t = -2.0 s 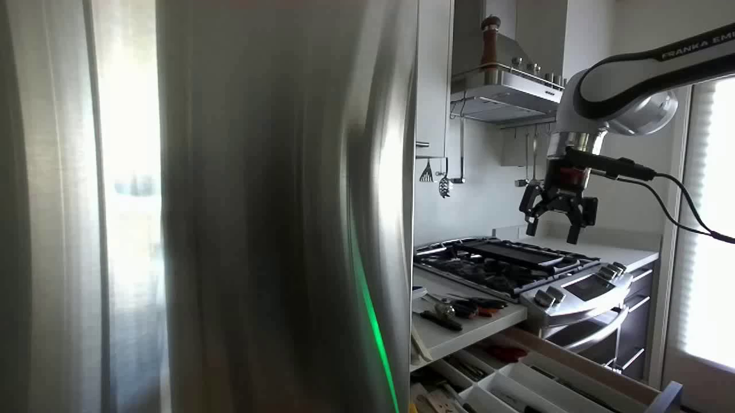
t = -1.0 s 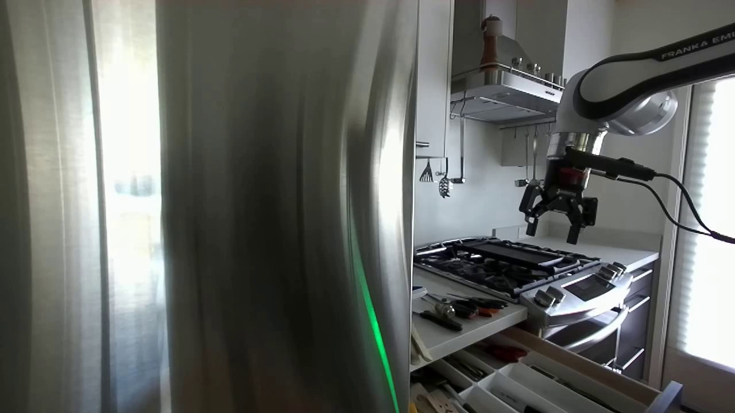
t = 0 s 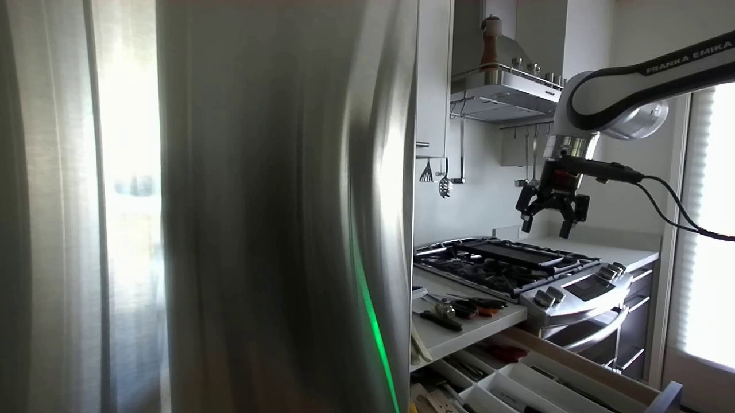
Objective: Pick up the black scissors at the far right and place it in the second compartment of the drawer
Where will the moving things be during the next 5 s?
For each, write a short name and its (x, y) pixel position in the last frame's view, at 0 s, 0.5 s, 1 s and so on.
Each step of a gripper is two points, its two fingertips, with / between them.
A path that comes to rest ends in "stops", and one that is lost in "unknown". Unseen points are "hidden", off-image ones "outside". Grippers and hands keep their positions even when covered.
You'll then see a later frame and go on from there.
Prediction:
gripper: (562, 238)/(527, 233) (538, 237)/(512, 241) (514, 248)/(492, 255) (512, 248)/(489, 254) (507, 250)/(486, 256) (491, 259)/(473, 264) (486, 274)/(472, 278) (495, 285)/(483, 289) (495, 296)/(488, 298) (494, 300)/(490, 302) (497, 303)/(491, 305)

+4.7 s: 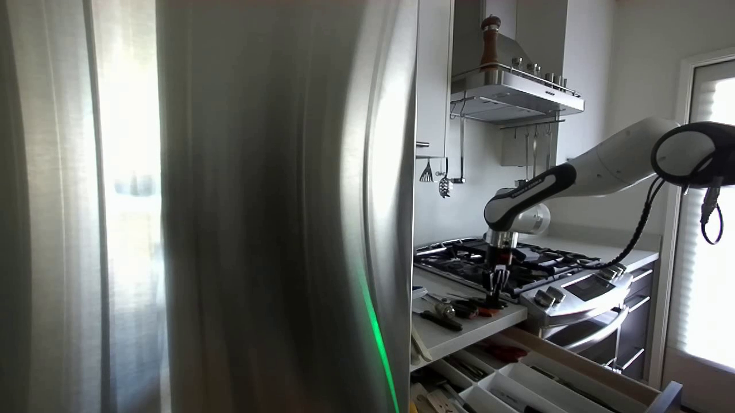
black scissors: (483, 302) (482, 302) (481, 302) (500, 302) (522, 303) (542, 305) (553, 310) (567, 336) (581, 363) (579, 373) (567, 376)
gripper: (495, 301)/(490, 303) (498, 304)/(491, 306) (498, 306)/(493, 307) (497, 295)/(493, 296) (515, 293)/(512, 294) (570, 308)/(572, 310) (580, 311)/(583, 313) (590, 335)/(591, 336) (610, 374)/(606, 376) (600, 376)/(593, 377) (588, 379)/(582, 382)

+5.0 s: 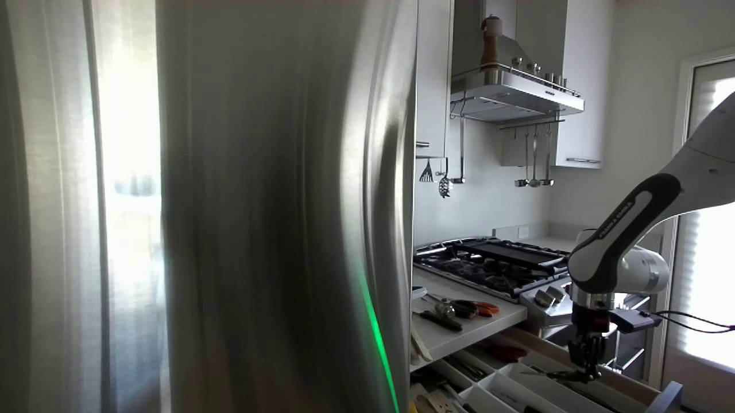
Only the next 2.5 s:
black scissors: (567, 376) (552, 381) (542, 385) stops
wooden drawer with dark front: (537, 383) (529, 380) (520, 377) stops
white cutlery tray: (546, 395) (535, 391) (526, 387) stops
gripper: (588, 379)/(582, 382) (577, 385)/(572, 389) (558, 376)/(549, 383) (563, 366)/(552, 378) (595, 331)/(587, 339) (630, 326)/(621, 334)

